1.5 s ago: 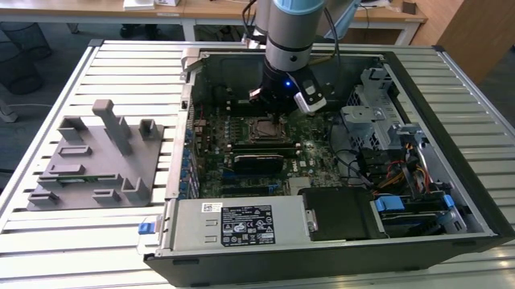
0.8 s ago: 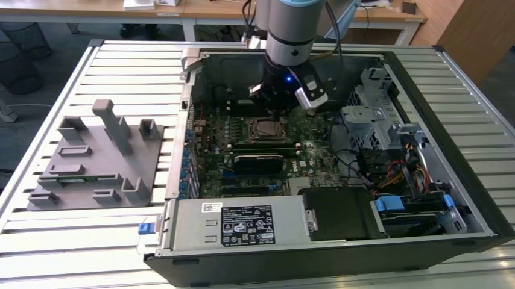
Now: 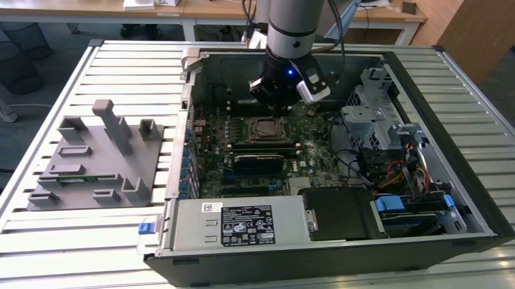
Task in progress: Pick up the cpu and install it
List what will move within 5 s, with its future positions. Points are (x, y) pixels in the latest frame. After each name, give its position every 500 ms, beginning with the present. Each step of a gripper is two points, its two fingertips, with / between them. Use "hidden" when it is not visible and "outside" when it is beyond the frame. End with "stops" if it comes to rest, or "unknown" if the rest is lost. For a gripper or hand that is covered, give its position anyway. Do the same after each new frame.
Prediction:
gripper: (275, 123)/(275, 123) (276, 125)/(275, 125) (276, 127)/(276, 128) (277, 130)/(276, 130) (277, 130)/(276, 130) (277, 129)/(277, 129) (277, 132)/(277, 132) (278, 137)/(277, 137) (276, 139)/(275, 139) (274, 140)/(273, 140) (269, 142)/(269, 142)

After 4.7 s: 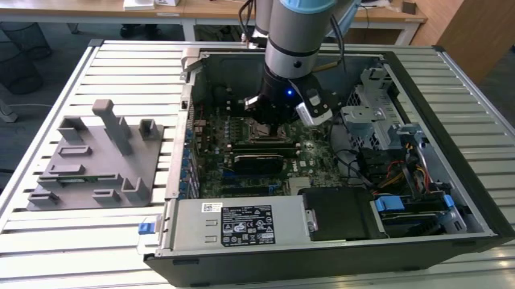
gripper: (272, 141)/(272, 141) (268, 143)/(267, 143) (265, 146)/(265, 146) (264, 144)/(264, 144) (263, 145)/(263, 145) (262, 147)/(262, 147) (261, 148)/(261, 148) (258, 148)/(258, 148) (256, 149)/(256, 149) (254, 150)/(253, 151) (252, 152)/(252, 152)

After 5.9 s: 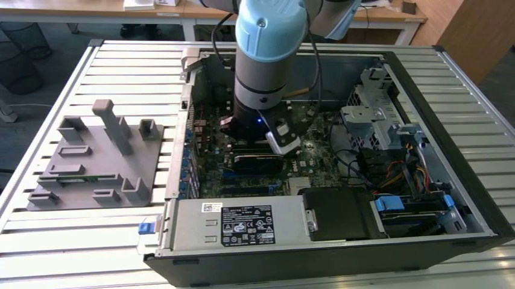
gripper: (250, 154)/(250, 154) (250, 153)/(250, 153) (249, 153)/(249, 153) (249, 152)/(249, 152) (248, 151)/(248, 151) (248, 150)/(248, 150) (248, 150)/(247, 150) (247, 149)/(247, 149) (247, 148)/(247, 148) (247, 146)/(247, 146) (247, 142)/(247, 142)

